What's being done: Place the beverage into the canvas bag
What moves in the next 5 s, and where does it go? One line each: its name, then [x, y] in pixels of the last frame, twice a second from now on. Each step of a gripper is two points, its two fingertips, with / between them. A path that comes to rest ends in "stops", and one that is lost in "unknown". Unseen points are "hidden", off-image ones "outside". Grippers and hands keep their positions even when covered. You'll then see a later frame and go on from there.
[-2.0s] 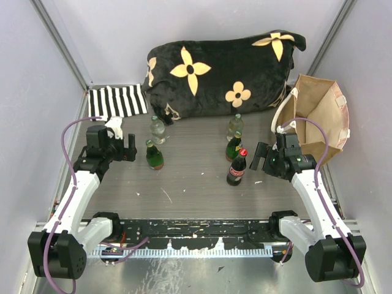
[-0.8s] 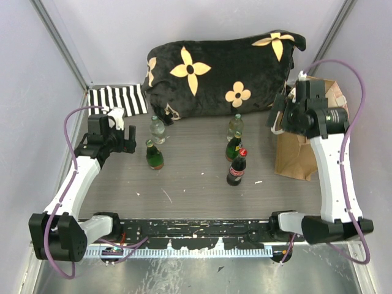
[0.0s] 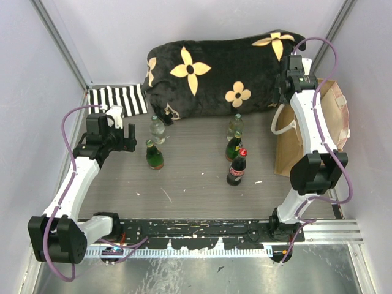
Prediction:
tan canvas bag: [311, 126] [315, 124] [330, 103] [302, 98] [246, 96] [218, 114] [213, 121] [211, 133] [204, 152] [203, 164] [203, 164]
robot's left gripper: [115, 139]/[135, 141] [116, 139]/[136, 141] [120, 139]/[139, 141] [121, 137]/[140, 139] [119, 139]/[139, 140] [119, 141]/[139, 142] [118, 135]/[138, 135] [118, 132]/[138, 132] [119, 132]/[139, 132] [122, 131]/[142, 132] [143, 127]/[160, 131]
robot's right gripper: [284, 102]/[305, 106] [300, 117]/[301, 117] [322, 80]/[322, 80] [308, 53]/[308, 53] [243, 59]/[243, 59] [196, 84]/[197, 84] [183, 107]/[185, 107] [175, 120]/[176, 120] [173, 151]/[174, 150] [164, 139]/[178, 134] [180, 119]/[196, 115]

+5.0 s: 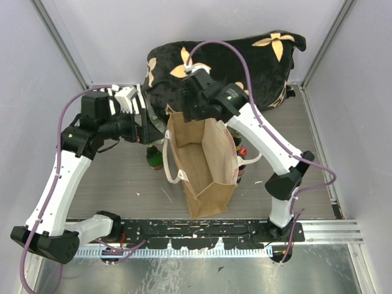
tan canvas bag: [203, 164] [203, 164] [203, 162] [205, 157] [211, 144] [216, 132] [212, 117] [195, 112] [189, 128] [190, 142] [191, 148]
robot's left gripper: [147, 131]/[163, 135] [165, 152]/[180, 151] [179, 154]/[189, 153] [185, 147]/[185, 147] [188, 137]/[188, 137] [195, 126]/[195, 126] [189, 112]/[189, 112] [174, 108]/[174, 108] [171, 120]/[171, 120] [170, 136]/[170, 136] [171, 140]/[171, 140]
robot's right gripper: [186, 116]/[202, 112] [218, 126]/[235, 123] [228, 139]/[232, 138] [228, 134]/[228, 134] [233, 126]/[234, 126] [238, 118]/[239, 118] [237, 104]/[237, 104] [217, 103]/[217, 103] [207, 121]/[208, 121] [205, 130]/[206, 130] [209, 138]/[210, 138]

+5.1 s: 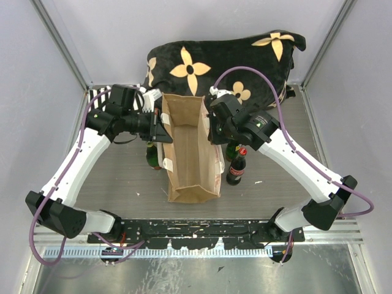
tan canvas bag: [192, 149] [192, 150] [193, 156] [192, 160] stops
cola bottle with red cap: [236, 168] [236, 168] [236, 168] [236, 168] [236, 168] [236, 168] [240, 165] [245, 160] [248, 139] [240, 113] [205, 107]
robot's left gripper: [172, 140]/[172, 140] [172, 144]/[172, 144] [168, 145]/[177, 145] [158, 127]/[175, 130] [154, 123]/[172, 126] [154, 123]/[171, 125] [155, 123]/[173, 126] [157, 125]/[173, 127] [156, 124]/[173, 126] [154, 125]/[171, 126] [145, 122]/[162, 122]
robot's right gripper: [210, 138]/[210, 138] [215, 138]/[216, 137] [214, 142]/[225, 142] [218, 132]/[240, 132] [238, 144]/[262, 145] [237, 149]/[258, 151] [235, 152]/[247, 153] [241, 153]/[251, 153] [249, 122]/[262, 123] [237, 82]/[251, 82] [195, 86]/[207, 83]

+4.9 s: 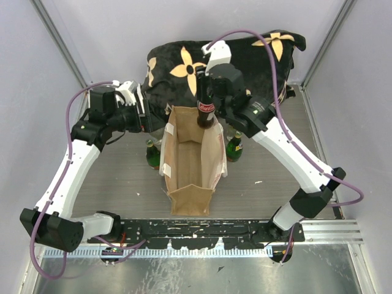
cola bottle with red cap: [206, 104] [194, 126] [188, 133] [185, 140] stops
robot's left gripper: [147, 123]/[164, 123] [132, 120]/[149, 117] [131, 121]/[148, 118] [131, 123]/[148, 120] [131, 123]/[148, 120] [132, 124]/[149, 120] [133, 123]/[149, 119] [135, 124]/[151, 120] stops
robot's right gripper: [198, 82]/[210, 79] [185, 110]/[195, 107] [181, 120]/[190, 117] [177, 127]/[185, 123] [176, 127]/[184, 124] [171, 123]/[186, 117] [194, 94]/[213, 92] [229, 119]/[246, 120] [230, 137]/[243, 138] [234, 140]/[242, 140] [235, 138]/[243, 139]

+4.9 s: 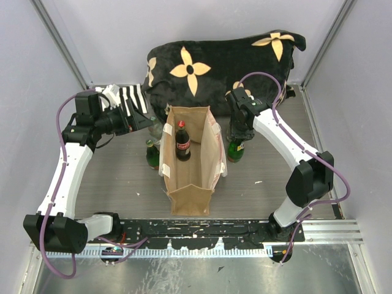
green glass bottle: [236, 148] [235, 148] [234, 148] [234, 148] [234, 150] [237, 134] [235, 114] [196, 128] [199, 139] [196, 150] [195, 155]
robot's right gripper: [235, 139]/[243, 140] [234, 141]/[242, 141] [230, 144]/[245, 145] [231, 140]/[245, 141] [233, 142]/[244, 142] [235, 127]/[247, 127] [234, 98]/[247, 98] [192, 114]/[205, 109] [192, 133]/[203, 128] [190, 146]/[201, 141] [191, 148]/[202, 144]

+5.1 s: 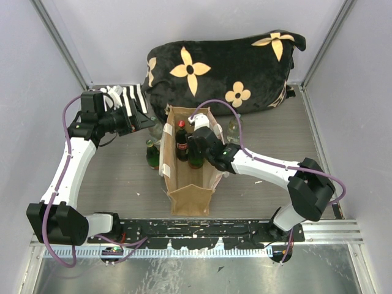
clear glass bottle: [235, 129] [235, 129] [235, 129] [235, 129] [235, 129] [235, 129] [235, 129] [235, 129] [230, 119] stops
robot's right gripper: [191, 148]/[201, 144] [192, 148]/[202, 144] [193, 149]/[203, 146] [192, 148]/[204, 144] [187, 132]/[204, 128] [238, 88]/[258, 91] [232, 119]/[250, 120] [229, 123]/[244, 124] [236, 124]/[237, 124] [229, 122]/[243, 123] [223, 118]/[237, 118]

